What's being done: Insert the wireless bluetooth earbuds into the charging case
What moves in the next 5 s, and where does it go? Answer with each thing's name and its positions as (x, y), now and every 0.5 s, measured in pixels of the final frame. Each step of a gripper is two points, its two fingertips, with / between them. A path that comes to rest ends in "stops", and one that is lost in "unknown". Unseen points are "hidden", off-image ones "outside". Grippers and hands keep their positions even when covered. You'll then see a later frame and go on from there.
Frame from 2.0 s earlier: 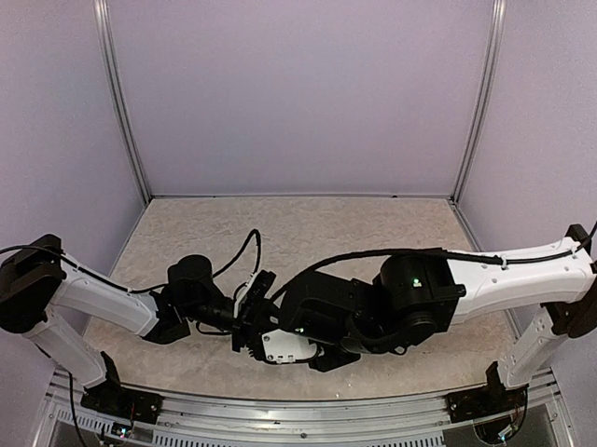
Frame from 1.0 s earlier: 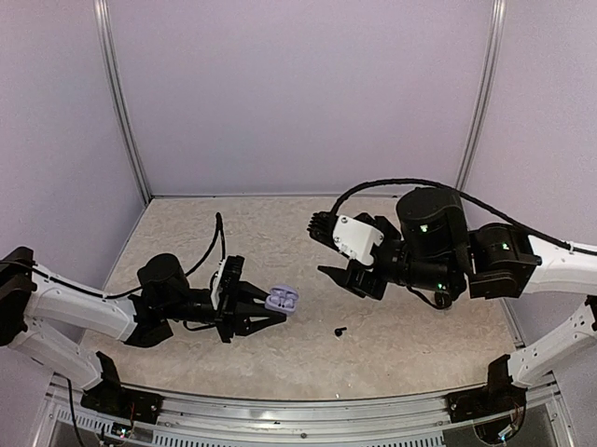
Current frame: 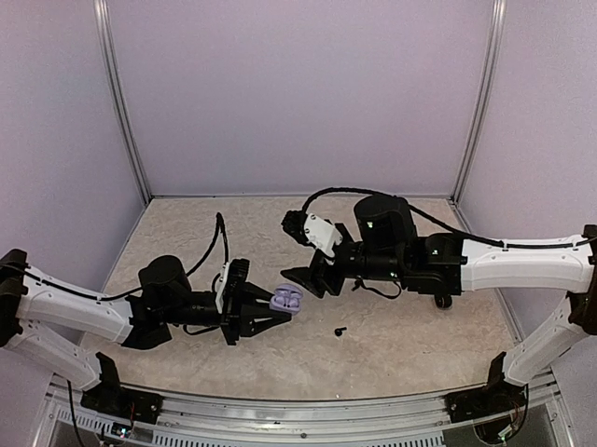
purple charging case: (286, 299) (288, 298) (286, 296) (285, 294) (284, 296) (278, 293) (256, 245) (224, 214) (228, 228) (226, 236) (225, 242)
robot's left gripper: (290, 305)/(290, 315) (292, 302)/(292, 312) (290, 300)/(291, 309) (288, 295)/(289, 303) (287, 296)/(288, 304) (283, 296)/(284, 302) (258, 252)/(262, 255) (226, 221)/(231, 219) (229, 236)/(234, 233) (226, 246)/(233, 242) (209, 248)/(229, 236)
robot's right gripper: (283, 273)/(298, 240) (276, 279)/(291, 244) (276, 275)/(292, 238) (275, 275)/(292, 237) (275, 276)/(292, 238) (277, 274)/(297, 236) (309, 245)/(338, 203) (320, 246)/(353, 206) (326, 241)/(359, 204) (325, 251)/(356, 214) (329, 249)/(359, 215)

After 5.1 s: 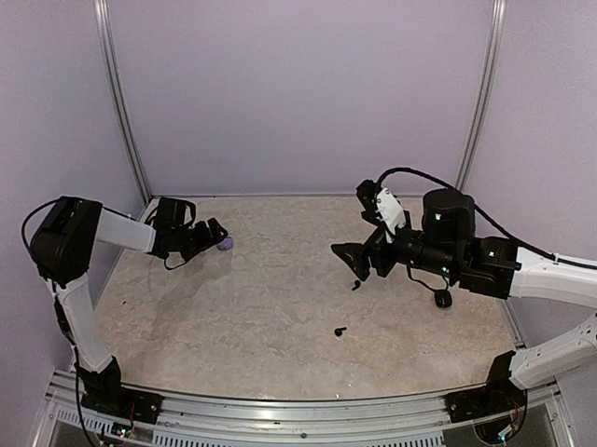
black charging case: (443, 298) (443, 298) (443, 298) (442, 298) (436, 296) (420, 291) (377, 289) (339, 311) (321, 338) (316, 345) (315, 336)
robot's left gripper: (203, 248)/(226, 234) (200, 212)/(229, 205) (196, 205)/(228, 202) (204, 205)/(237, 206) (208, 204)/(241, 207) (211, 208)/(241, 212) (254, 255)/(270, 290) (291, 299)/(295, 343) (308, 321)/(307, 354) (314, 335)/(313, 355) (314, 336)/(313, 352)
robot's right gripper: (333, 247)/(363, 215) (369, 241)/(400, 227) (410, 271)/(442, 271) (424, 293)/(455, 297) (429, 296)/(450, 299) (416, 296)/(430, 297) (372, 264)/(378, 261) (338, 319)/(334, 310) (322, 345)/(314, 336) (318, 352)/(310, 345) (320, 339)/(310, 323)

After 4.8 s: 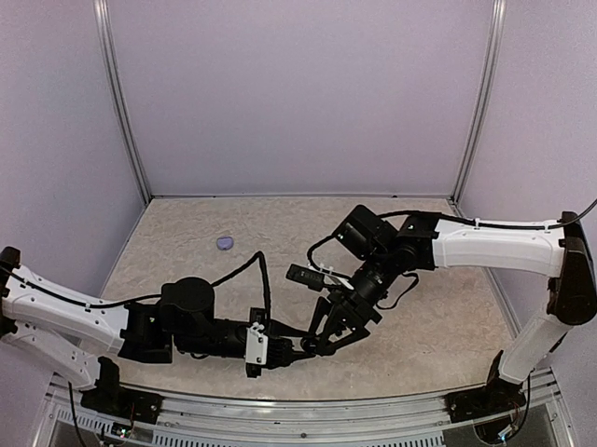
black charging case: (317, 345) (312, 317) (308, 302) (307, 302) (305, 298) (301, 294) (298, 294) (298, 293) (298, 293) (296, 290) (293, 284)
robot's left gripper: (315, 337)/(313, 353) (306, 311)/(307, 326) (301, 297)/(304, 310) (301, 297)/(304, 309) (298, 289)/(302, 315) (298, 291)/(301, 313) (301, 290)/(304, 311) (304, 293)/(306, 305) (302, 295)/(304, 307) (299, 290)/(301, 302) (297, 288)/(299, 301)
robot's right gripper: (318, 353)/(309, 343) (331, 304)/(325, 277) (316, 317)/(316, 291) (315, 313)/(315, 298) (314, 307)/(314, 297) (312, 304)/(311, 293) (308, 304)/(307, 292) (307, 304)/(307, 293) (315, 307)/(312, 273) (297, 305)/(297, 269) (297, 294)/(299, 263)

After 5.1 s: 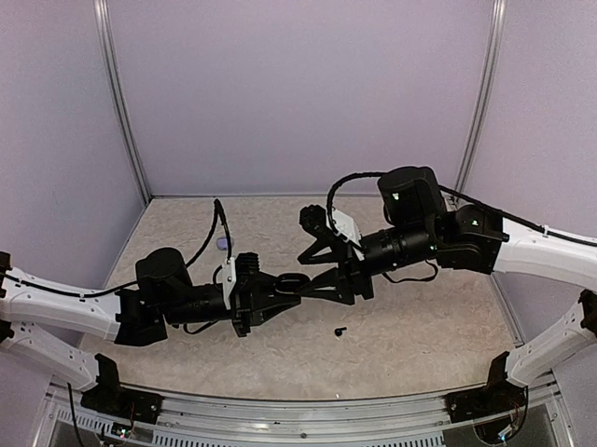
black charging case: (292, 283) (290, 292) (280, 287) (279, 287) (278, 287) (281, 289) (283, 290) (281, 286) (276, 279) stops
robot's left gripper: (297, 287)/(299, 300) (297, 293)/(299, 306) (284, 288)/(287, 299) (285, 289)/(287, 300) (285, 289)/(287, 300) (285, 290)/(287, 301) (289, 301)/(291, 313) (287, 293)/(289, 305) (281, 285)/(283, 296) stops
robot's right gripper: (299, 289)/(301, 259) (303, 271)/(306, 243) (339, 228)/(346, 206) (290, 284)/(291, 256) (282, 289)/(283, 266) (281, 291)/(281, 276) (287, 276)/(288, 262) (303, 254)/(305, 238) (353, 240)/(361, 233) (358, 277)/(371, 271) (345, 276)/(362, 267)

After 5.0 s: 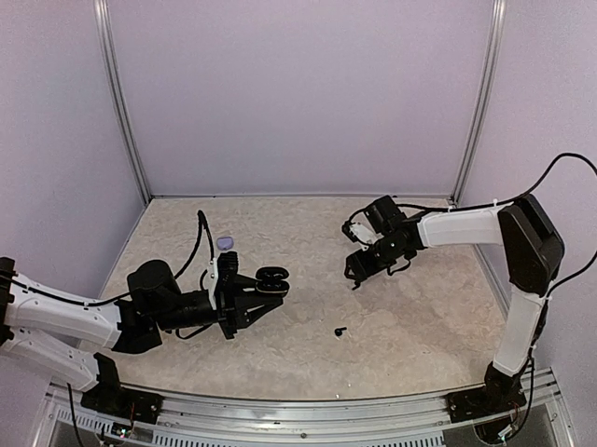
robot's right gripper: (346, 275)/(363, 267) (350, 285)/(367, 274) (359, 292)/(375, 280) (348, 276)/(360, 264) (349, 286)/(356, 279) (352, 296)/(356, 292) (354, 344)/(357, 339) (357, 355)/(363, 344) stops

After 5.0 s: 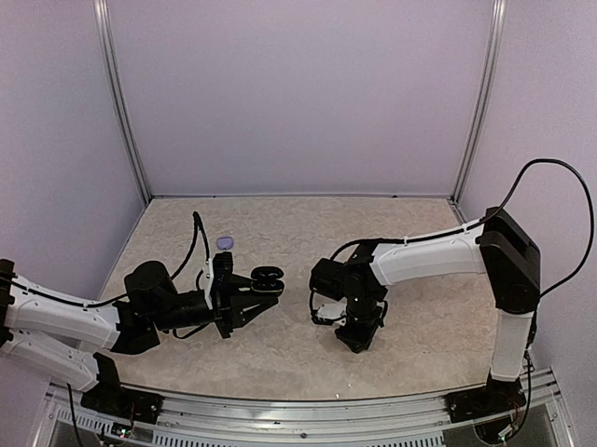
black charging case: (268, 281) (268, 281) (263, 274) (258, 267) (259, 267) (264, 281) (266, 287) stops
black earbud: hidden hidden hidden hidden (309, 244) (284, 269) hidden hidden hidden hidden hidden
robot's left gripper: (273, 287)/(276, 298) (273, 287)/(276, 298) (271, 282)/(274, 293) (263, 271)/(266, 281) (266, 274)/(269, 285) (273, 287)/(275, 299) (277, 292)/(277, 305) stops
robot's right gripper: (355, 351)/(360, 342) (355, 351)/(360, 342) (348, 338)/(351, 332) (330, 271)/(334, 264) (308, 246)/(310, 238) (278, 280)/(279, 269) (261, 287)/(261, 277) (253, 289)/(253, 278) (247, 288)/(248, 278) (246, 286)/(247, 274) (249, 291)/(250, 271)

